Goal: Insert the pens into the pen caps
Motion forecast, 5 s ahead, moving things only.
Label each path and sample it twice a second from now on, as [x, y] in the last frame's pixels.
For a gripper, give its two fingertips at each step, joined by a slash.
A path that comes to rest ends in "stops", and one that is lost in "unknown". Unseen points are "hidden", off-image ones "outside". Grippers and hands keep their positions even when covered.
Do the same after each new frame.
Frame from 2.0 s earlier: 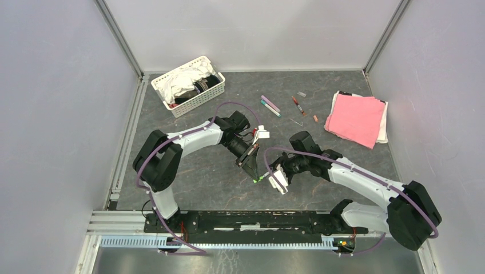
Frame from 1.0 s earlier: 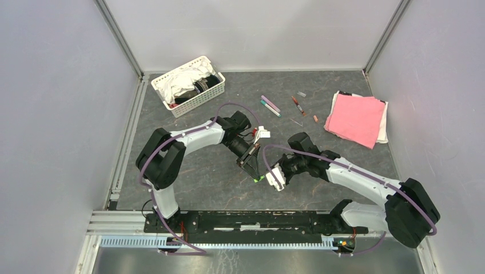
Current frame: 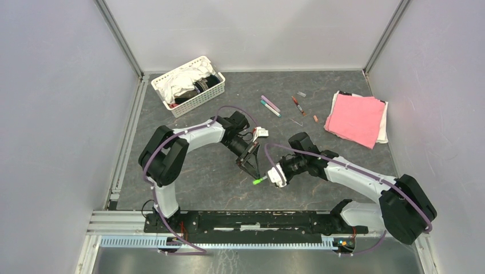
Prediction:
white pen with green cap: [261, 179] [263, 178] [265, 165] [263, 142] [261, 129] [260, 125] [260, 124] [261, 124] [261, 124] [264, 127] [267, 130]
robot's left gripper: [258, 178]/[259, 177] [257, 164]/[259, 164] [236, 114]/[244, 121] [226, 110]/[235, 121] [241, 114]/[245, 128] [253, 111]/[257, 126] [258, 110]/[260, 123] [264, 113]/[264, 114] [266, 113]/[266, 114] [267, 118]/[268, 118] [273, 121]/[274, 122]
robot's right gripper: [265, 176]/[265, 175] [263, 180]/[263, 179] [266, 167]/[266, 166] [262, 147]/[262, 146] [260, 136]/[259, 135] [257, 138]/[257, 137] [257, 138]/[257, 137] [257, 138]/[256, 137] [257, 136]/[256, 135] [259, 139]/[259, 138] [261, 144]/[261, 143]

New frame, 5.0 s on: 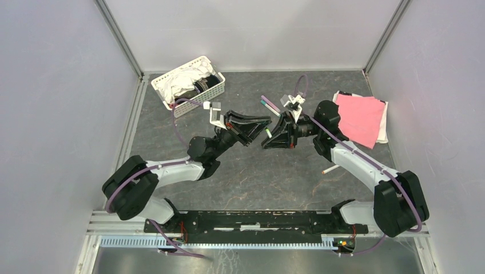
white pen with green cap: [267, 130] [268, 133] [267, 133] [269, 127] [274, 112] [268, 109] [269, 109] [271, 112] [272, 114] hidden hidden
robot's left gripper: [273, 121]/[273, 122] [272, 123]/[273, 124] [259, 122]/[265, 127] [240, 121]/[252, 130] [222, 132]/[238, 136] [215, 135]/[232, 138] [213, 136]/[230, 139] [213, 136]/[230, 139] [214, 135]/[231, 139] [216, 136]/[233, 139] [204, 139]/[221, 138]
robot's right gripper: [261, 144]/[261, 143] [262, 147]/[262, 146] [262, 146]/[262, 145] [267, 142]/[267, 141] [277, 122]/[277, 121] [273, 118]/[274, 118] [274, 116]/[276, 115] [274, 117]/[276, 114] [274, 115]/[279, 110] [275, 127]/[278, 118] [244, 136]/[242, 123]

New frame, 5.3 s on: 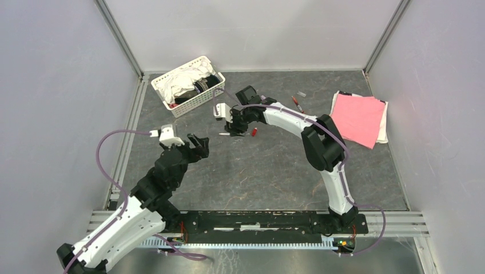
thin white pen: [228, 134] [228, 134] [230, 136] [236, 138] [243, 136] [246, 137] [249, 137] [255, 140] [256, 139] [257, 138] [277, 129]
robot's left gripper: [190, 142]/[207, 138] [183, 145]/[200, 140] [185, 146]/[201, 141] [203, 151]/[217, 146] [222, 143]/[232, 140] [238, 130]/[245, 129] [246, 129]/[246, 129] [254, 133]/[254, 133] [260, 132]/[260, 132] [260, 131]/[260, 132] [239, 121]/[254, 125]
robot's right gripper: [232, 135]/[231, 124] [234, 138]/[235, 130] [235, 135]/[235, 135] [243, 142]/[243, 142] [253, 140]/[253, 140] [251, 138]/[251, 138] [252, 138]/[252, 138] [255, 149]/[254, 140] [253, 145]/[253, 142] [253, 144]/[253, 143] [273, 136]/[273, 136]

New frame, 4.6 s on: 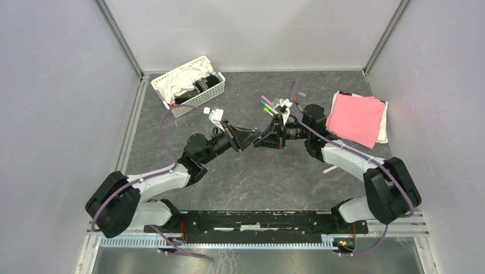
thin white pen: [257, 138] [281, 128] [293, 127] [293, 128] [293, 129] [293, 129] [289, 132] [281, 138] [276, 141] stops
red pen cap: [255, 132] [255, 132] [255, 132] [255, 132] [254, 132] [255, 132] [254, 127] [255, 121] [263, 122] [269, 126] [270, 127]
robot's left gripper: [258, 131]/[260, 132] [240, 119]/[256, 122] [248, 129]/[258, 130] [251, 129]/[257, 131] [253, 130]/[257, 131] [256, 132]/[256, 132] [253, 128]/[253, 128] [254, 119]/[254, 119] [264, 120]/[264, 120] [268, 122]/[268, 122] [270, 124]/[270, 124]
robot's right gripper: [254, 143]/[254, 143] [279, 134]/[279, 134] [291, 132]/[291, 132] [291, 135]/[291, 135] [291, 136]/[291, 135] [290, 136]/[291, 136] [288, 137]/[288, 136] [275, 146]/[275, 145] [269, 149]/[270, 148] stops

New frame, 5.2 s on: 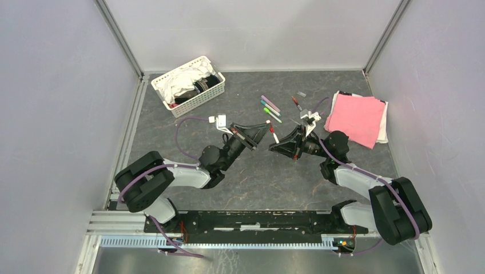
robot's left gripper: [270, 124]/[270, 124] [271, 124]/[271, 124] [272, 125]/[272, 125] [275, 127]/[275, 127] [277, 129]/[277, 129] [277, 130]/[277, 130] [276, 132]/[277, 133] [277, 140]/[283, 143] [267, 132]/[283, 138] [269, 123]/[283, 126] [273, 125]/[283, 127]

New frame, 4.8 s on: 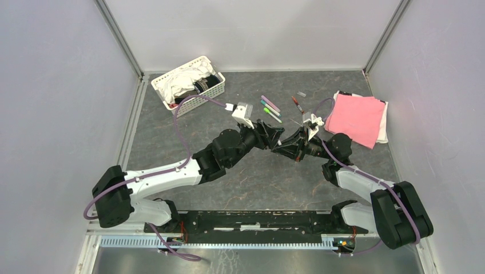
thin white pen: [277, 140] [277, 140] [280, 141] [283, 146] [283, 142] [280, 139] [277, 142] [275, 138] [275, 128] [274, 119] [271, 117]
red pen cap: hidden [275, 134] [278, 134] [282, 140] [282, 136] [278, 133] [275, 136] [272, 132] [271, 123] [269, 113] [266, 112]
robot's left gripper: [271, 125]/[283, 128] [277, 126]/[281, 127] [281, 129]/[282, 129] [291, 138]/[292, 139] [289, 133]/[290, 134] [281, 132]/[283, 132] [282, 133]/[283, 134] [270, 134]/[274, 135] [250, 133]/[264, 138] [237, 143]/[253, 147] [230, 144]/[246, 147]
robot's right gripper: [272, 147]/[272, 147] [272, 147]/[272, 147] [272, 149]/[272, 148] [275, 157]/[275, 156] [276, 150]/[276, 149] [273, 147]/[273, 147] [272, 150]/[272, 150] [271, 146]/[271, 145] [272, 138]/[272, 137] [277, 121]/[277, 121] [275, 125]/[275, 124]

